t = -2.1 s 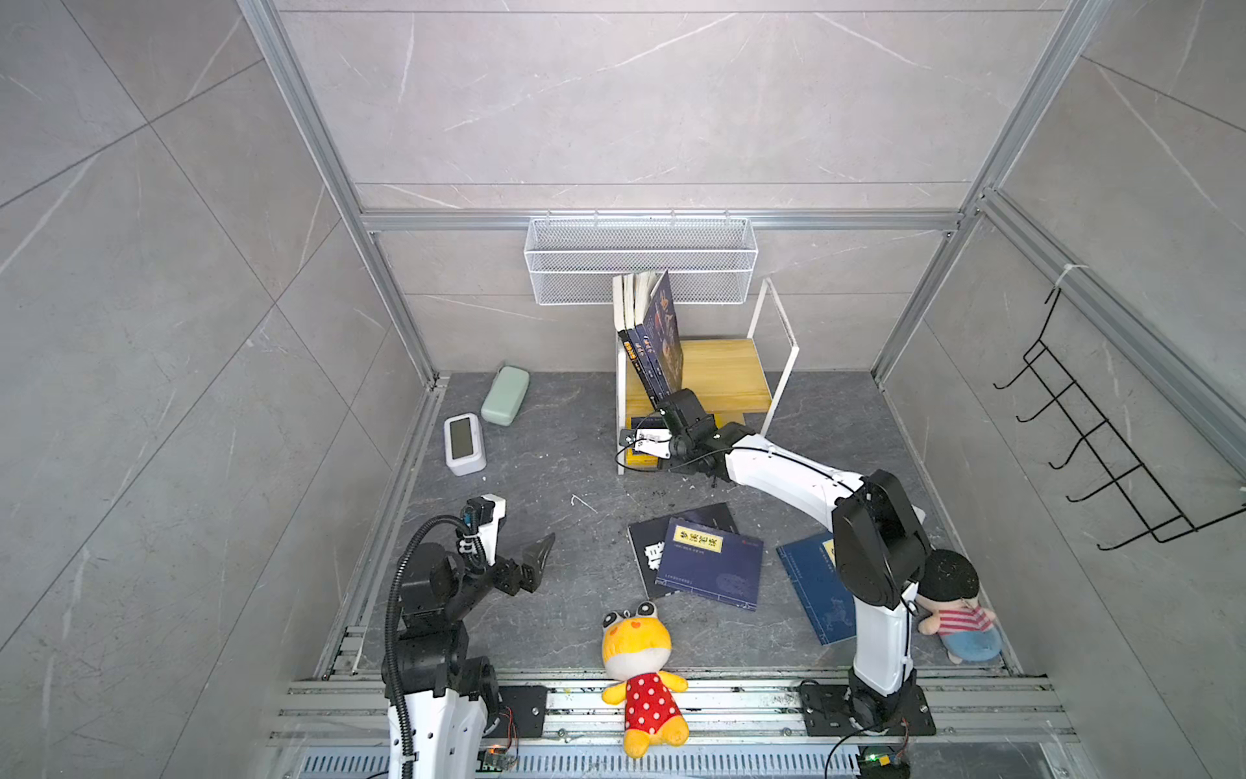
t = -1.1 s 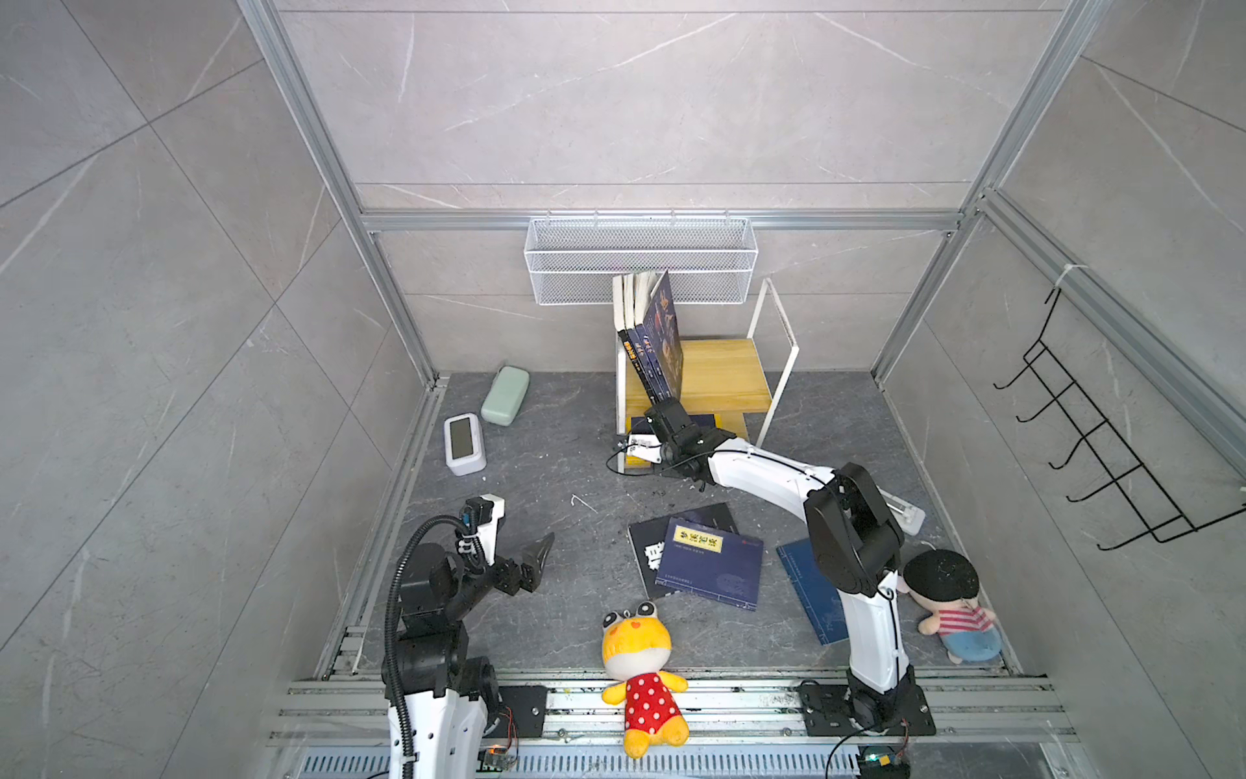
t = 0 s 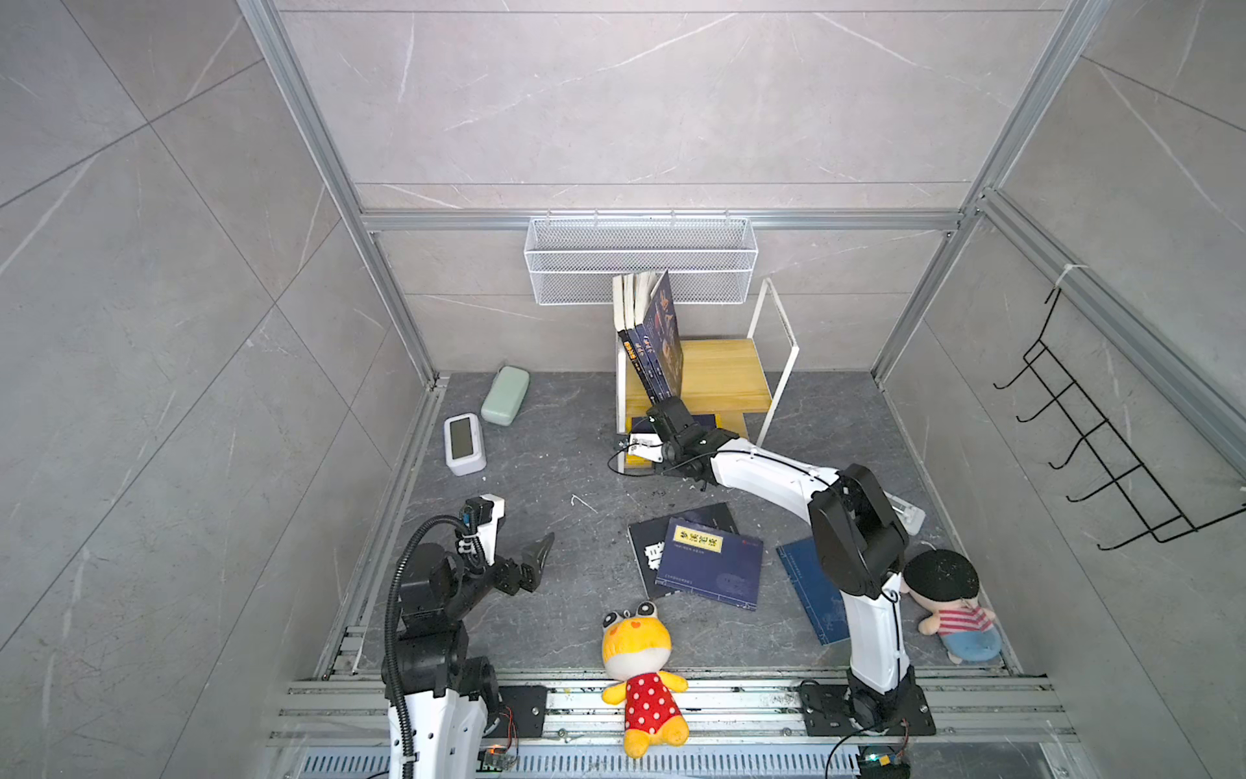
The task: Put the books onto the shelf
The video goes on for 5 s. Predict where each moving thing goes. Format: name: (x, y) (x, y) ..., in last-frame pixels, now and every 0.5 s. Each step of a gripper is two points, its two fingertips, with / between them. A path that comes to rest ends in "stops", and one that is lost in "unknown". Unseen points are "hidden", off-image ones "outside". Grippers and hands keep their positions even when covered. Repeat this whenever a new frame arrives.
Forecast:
navy book with yellow label: (711, 561) (711, 561) (711, 561) (711, 561) (709, 560) (705, 558) (694, 545) (675, 519) (656, 494) (636, 491) (616, 493)
robot's left gripper: (505, 518)/(552, 535) (505, 518)/(551, 532) (507, 520)/(551, 532) (507, 521)/(551, 531) (507, 521)/(551, 531) (507, 521)/(551, 531) (516, 515)/(556, 526) (545, 498)/(576, 515) (550, 477)/(575, 488) (569, 470)/(582, 473) (578, 467)/(579, 468)
robot's right gripper: (662, 453)/(665, 433) (686, 481)/(722, 443) (717, 537)/(764, 530) (742, 579)/(779, 590) (731, 572)/(753, 586) (740, 579)/(742, 579) (743, 570)/(745, 571) (738, 532)/(739, 532) (705, 511)/(706, 510) (681, 508)/(682, 507) (668, 507)/(668, 506)

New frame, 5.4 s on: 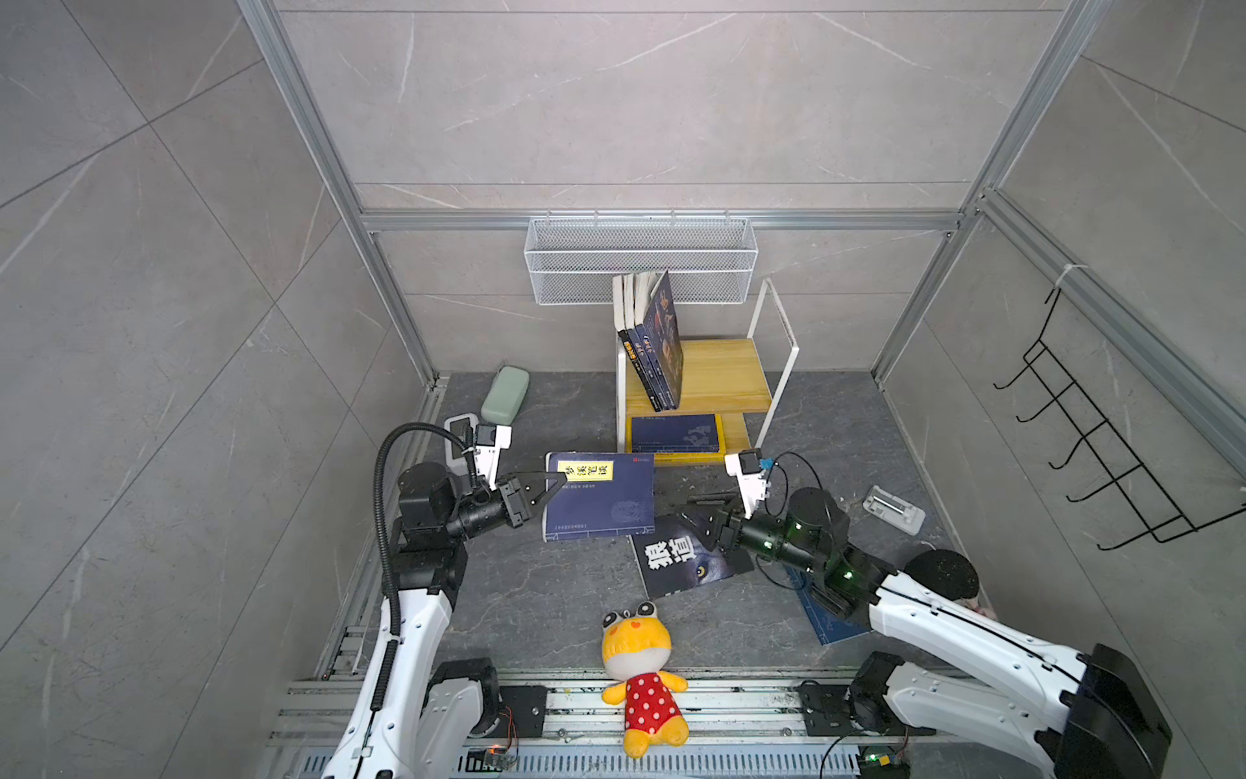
navy book with yellow label: (600, 495) (582, 484) (572, 479) (572, 479) (572, 487) (634, 485) (668, 474) (684, 456) (701, 438) (683, 427) (676, 434)
robot's left gripper: (562, 476)/(564, 477) (540, 470)/(541, 469) (532, 469)/(533, 467) (532, 469)/(533, 468) (534, 475)/(537, 471) (533, 480)/(550, 478) (530, 493)/(559, 500) (508, 503)/(550, 510) stops
robot's right gripper: (674, 509)/(687, 500) (646, 551)/(677, 518) (591, 550)/(618, 514) (583, 510)/(605, 483) (581, 496)/(583, 493) (638, 494)/(640, 491) (705, 485)/(707, 481) (723, 478)/(724, 474) (706, 446)/(707, 443) (685, 422)/(686, 418) (684, 448)/(684, 444)

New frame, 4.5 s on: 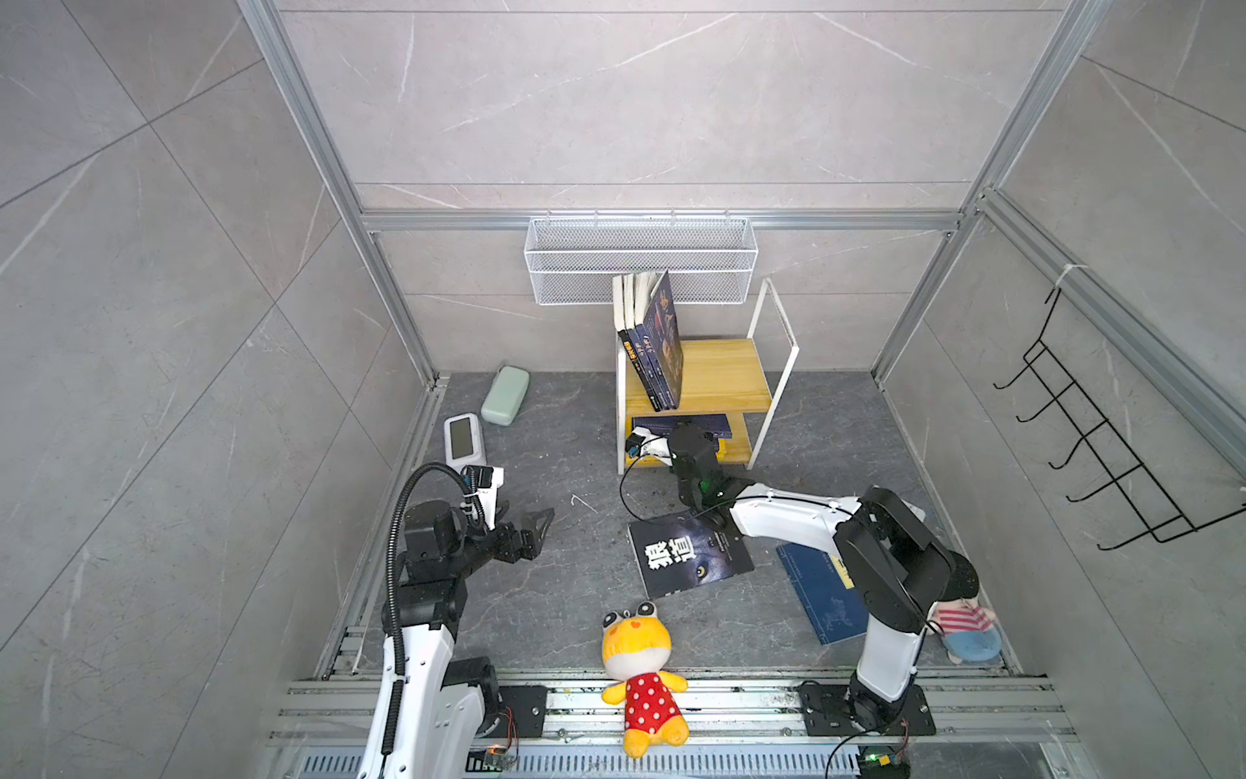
black book with white characters: (689, 549) (689, 549) (689, 549) (689, 549) (689, 549) (689, 549) (689, 549) (689, 549) (689, 549) (672, 547) (644, 544)
robot's left gripper: (509, 504)/(552, 512) (509, 504)/(552, 512) (509, 503)/(552, 512) (508, 503)/(552, 512) (508, 505)/(552, 513) (508, 506)/(551, 513) (511, 495)/(552, 498) (529, 500)/(563, 495) (554, 515)/(583, 503) (558, 525)/(585, 508) (569, 538)/(590, 523)
robot's right gripper: (685, 422)/(686, 418) (684, 448)/(684, 444) (681, 456)/(681, 437) (683, 473)/(682, 449) (680, 450)/(680, 430) (679, 453)/(679, 431) (700, 458)/(715, 430) (711, 513)/(753, 501) (721, 538)/(755, 548) (704, 545)/(728, 556) (665, 557)/(682, 563)

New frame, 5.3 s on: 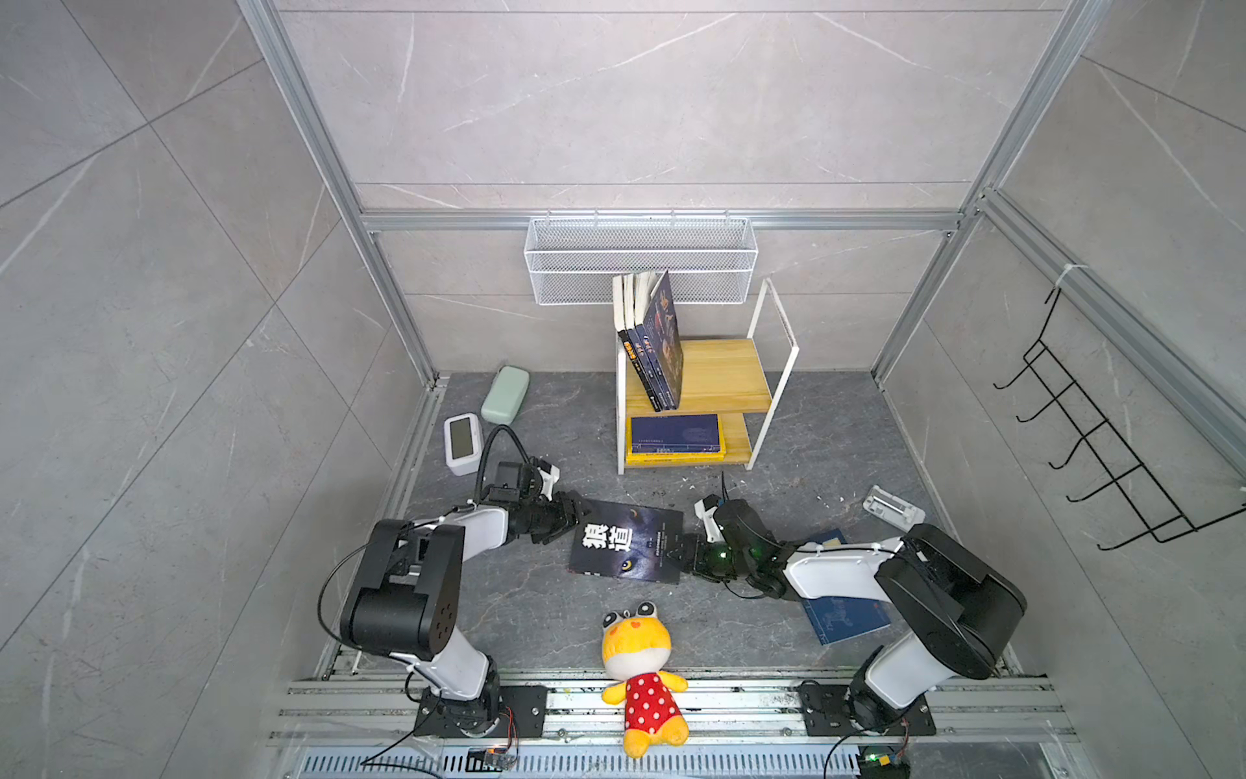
black book with white characters: (627, 541) (625, 532) (628, 528) (630, 528) (631, 528) (632, 527) (633, 526) (647, 511) (666, 475) (688, 423) (709, 370)
robot's left gripper: (574, 524)/(596, 511) (586, 514)/(599, 507) (590, 507)/(595, 505) (592, 509)/(597, 506) (593, 509)/(598, 506) (595, 510)/(600, 506) (594, 507)/(600, 503) (549, 488)/(580, 478) (511, 496)/(552, 491) (503, 503)/(546, 506) (506, 499)/(549, 507)
robot's right gripper: (664, 557)/(682, 563) (660, 549)/(678, 554) (668, 547)/(692, 550) (668, 568)/(704, 550) (636, 579)/(663, 547) (632, 570)/(654, 539) (635, 546)/(638, 542) (655, 538)/(659, 533) (690, 513)/(696, 509) (723, 448)/(730, 445) (734, 365)/(742, 365)

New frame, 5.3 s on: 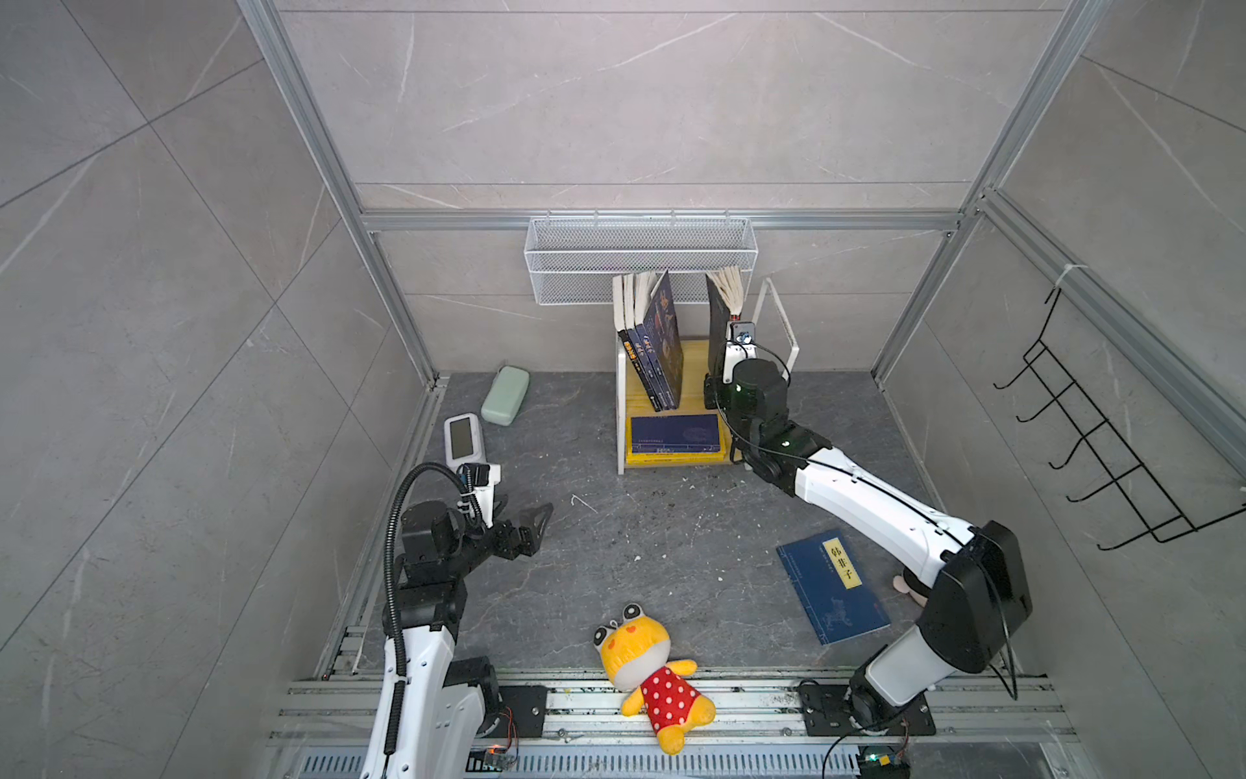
black book with white characters: (722, 339) (708, 340) (693, 340) (680, 341) (676, 343) stops
robot's right gripper: (722, 355)/(729, 355) (689, 354)/(695, 353) (679, 354)/(686, 353) (678, 360)/(688, 358) (670, 377)/(687, 372) (683, 418)/(714, 406) (715, 356)/(725, 355) (722, 362)/(725, 361) (713, 356)/(715, 356) (699, 349)/(700, 349) (692, 343)/(693, 343)

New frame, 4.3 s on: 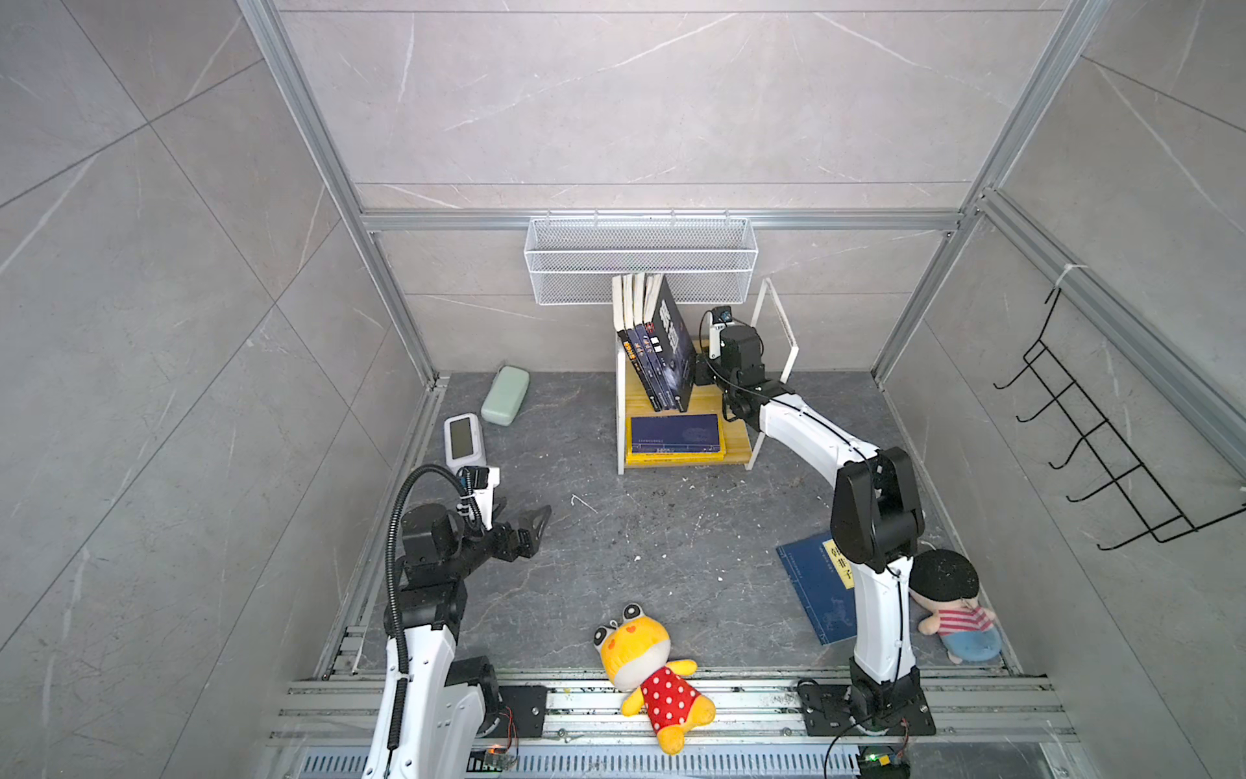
blue book with yellow label: (833, 586) (833, 586) (833, 586) (833, 586) (833, 586) (833, 586) (833, 586) (817, 586) (798, 587) (791, 588) (763, 579)
robot's right gripper: (703, 350)/(704, 350) (695, 346)/(696, 346) (690, 342)/(692, 342) (692, 355)/(704, 353) (723, 358)/(750, 356) (770, 465)/(821, 473) (816, 521)/(866, 544) (814, 542)/(856, 575) (765, 521)/(799, 547) (810, 536)/(850, 574) (798, 557)/(834, 598)

